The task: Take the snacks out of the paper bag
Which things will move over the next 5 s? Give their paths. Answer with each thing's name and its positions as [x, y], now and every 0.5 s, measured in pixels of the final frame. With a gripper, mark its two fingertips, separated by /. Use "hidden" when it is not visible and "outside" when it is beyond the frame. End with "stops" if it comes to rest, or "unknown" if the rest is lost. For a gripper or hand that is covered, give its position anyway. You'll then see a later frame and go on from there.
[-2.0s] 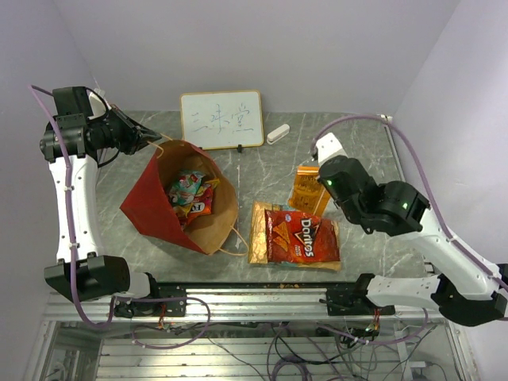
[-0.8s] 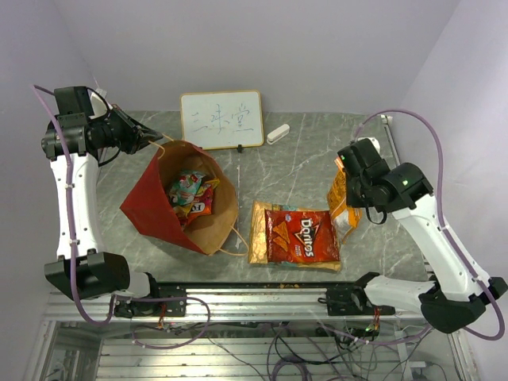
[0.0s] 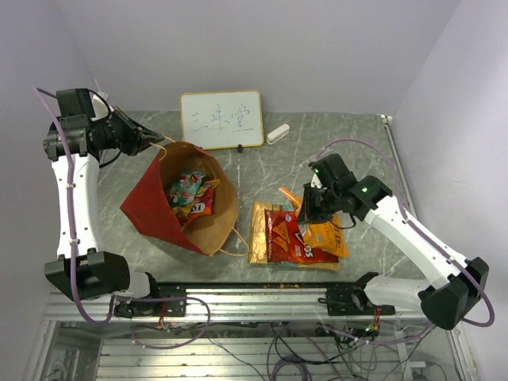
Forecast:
orange Kettle chips bag: [316, 226] [302, 233] [297, 235] [293, 235] stops
robot's left gripper: [163, 136]/[163, 136] [165, 140]/[165, 140] [168, 149]/[168, 149] [169, 152]/[169, 152] [169, 153]/[169, 153] [170, 158]/[170, 158] [172, 167]/[172, 167] [175, 161]/[175, 161] [178, 156]/[178, 156] [180, 165]/[180, 165] [180, 171]/[180, 171]
robot's right gripper: [297, 222]/[298, 222] [274, 228]/[275, 229] [259, 234]/[268, 236] [252, 236]/[268, 238] [252, 213]/[269, 207] [200, 215]/[215, 202] [192, 212]/[208, 209] [191, 193]/[207, 193] [183, 195]/[196, 196] [181, 185]/[199, 188] [182, 183]/[192, 185]

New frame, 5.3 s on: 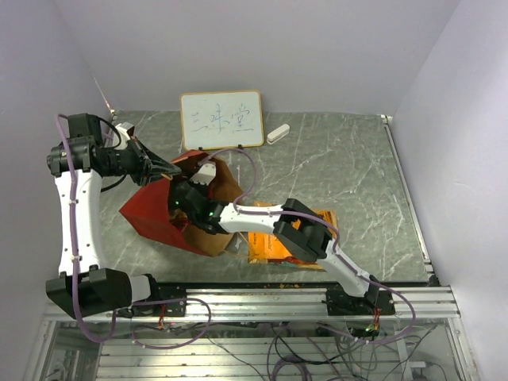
teal Fox's candy packet: hidden hidden [193, 194] [222, 213] [275, 223] [300, 225] [309, 224] [296, 235] [283, 238] stops
robot's left gripper: [180, 169]/[180, 169] [177, 157]/[177, 157] [175, 152]/[175, 152] [174, 151]/[174, 151] [172, 152]/[172, 152] [171, 148]/[171, 148] [171, 151]/[171, 151] stops
robot's right gripper: [182, 183]/[184, 183] [183, 180]/[185, 180] [192, 182]/[194, 182] [216, 194]/[218, 192] [276, 214]/[278, 213] [300, 203]/[303, 202] [318, 202]/[320, 201] [288, 221]/[290, 220] [276, 222]/[279, 221] [253, 235]/[269, 225] [244, 220]/[265, 209]

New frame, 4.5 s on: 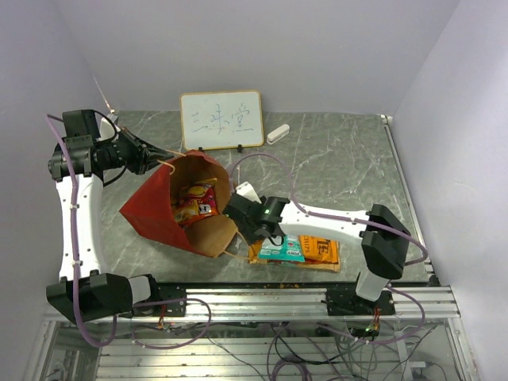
orange Fox's fruit candy packet: [198, 200] [198, 200] [198, 200] [197, 201] [195, 203] [194, 206] [200, 209] [222, 200] [291, 193] [320, 230] [324, 238]
yellow M&M's packet: [186, 212] [186, 212] [185, 212] [184, 213] [183, 214] [179, 217] [182, 223] [189, 229] stops
robot's right gripper: [253, 235]/[269, 225] [244, 220]/[265, 208] [210, 239]/[211, 218] [210, 224]/[206, 206] [200, 217]/[198, 210] [201, 208]/[201, 207] [204, 203]/[204, 202] [228, 192]/[228, 191] [299, 187]/[300, 187] [327, 218]/[328, 218] [332, 240]/[333, 241]

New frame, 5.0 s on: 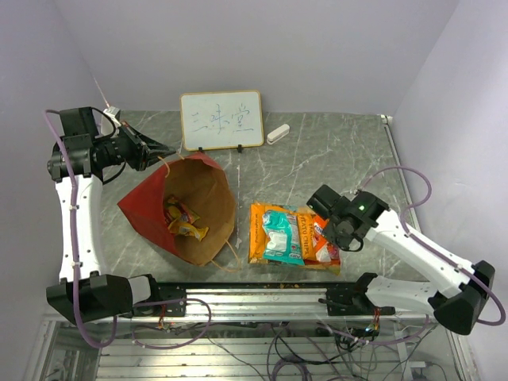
orange Fox's fruit candy packet: [324, 239] [316, 236] [312, 237] [312, 237] [315, 240] [316, 240] [316, 240] [316, 240] [317, 239] [318, 238] [320, 236]
robot's right gripper: [332, 240]/[333, 240] [313, 223]/[314, 224] [303, 216]/[305, 217] [294, 202]/[315, 217] [287, 211]/[312, 219] [284, 207]/[305, 220] [290, 196]/[311, 208] [298, 223]/[322, 231] [298, 248]/[319, 258] [288, 237]/[307, 248] [287, 228]/[307, 231]

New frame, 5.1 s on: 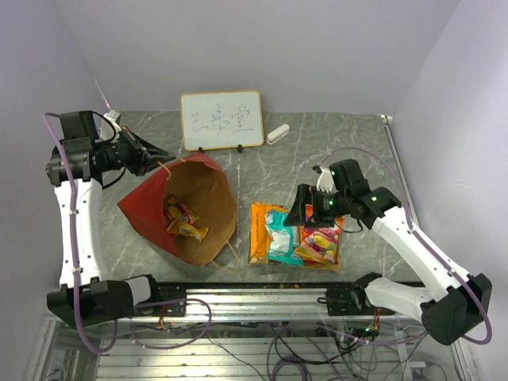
yellow M&M's packet: [189, 230] [189, 230] [189, 230] [187, 230] [186, 232] [187, 229] [214, 230] [265, 239] [300, 247] [304, 246] [307, 243]
robot's left gripper: [174, 155]/[174, 155] [175, 160]/[175, 160] [178, 164]/[178, 164] [177, 162]/[177, 162] stops
robot's right gripper: [284, 224]/[304, 226] [216, 222]/[230, 204] [192, 245]/[198, 221] [191, 233]/[195, 219] [187, 236]/[188, 230] [189, 231]/[189, 230] [216, 227]/[217, 226] [271, 226]/[272, 226] [298, 228]/[299, 228] [298, 231]/[302, 230] [254, 234]/[266, 221]

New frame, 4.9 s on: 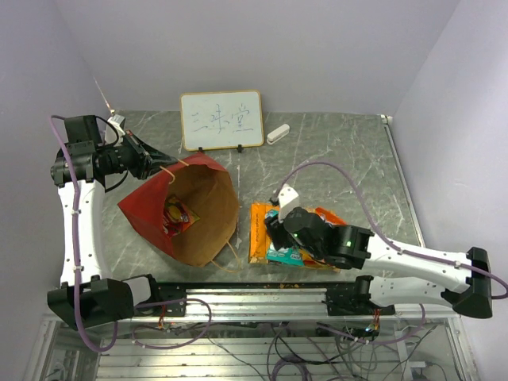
orange Fox's fruit candy packet: [325, 237] [338, 251] [337, 251] [339, 251] stops
orange and white candy packet: [179, 214] [179, 214] [178, 214] [177, 215] [175, 216] [179, 222] [185, 230] [205, 221] [264, 205] [321, 226] hidden
robot's left gripper: [176, 159]/[176, 159] [176, 161]/[176, 161] [177, 165]/[177, 165] [177, 168]/[177, 168] [178, 172]/[178, 172] [177, 167]/[177, 167] [176, 161]/[176, 161] stops
robot's right gripper: [268, 230]/[281, 220] [203, 241]/[208, 221] [188, 240]/[184, 219] [184, 235]/[177, 217] [176, 221]/[175, 219] [189, 222]/[188, 221] [200, 227]/[200, 226] [217, 217]/[218, 216] [275, 197]/[276, 196] [325, 209]/[326, 209] [315, 217]/[316, 217]

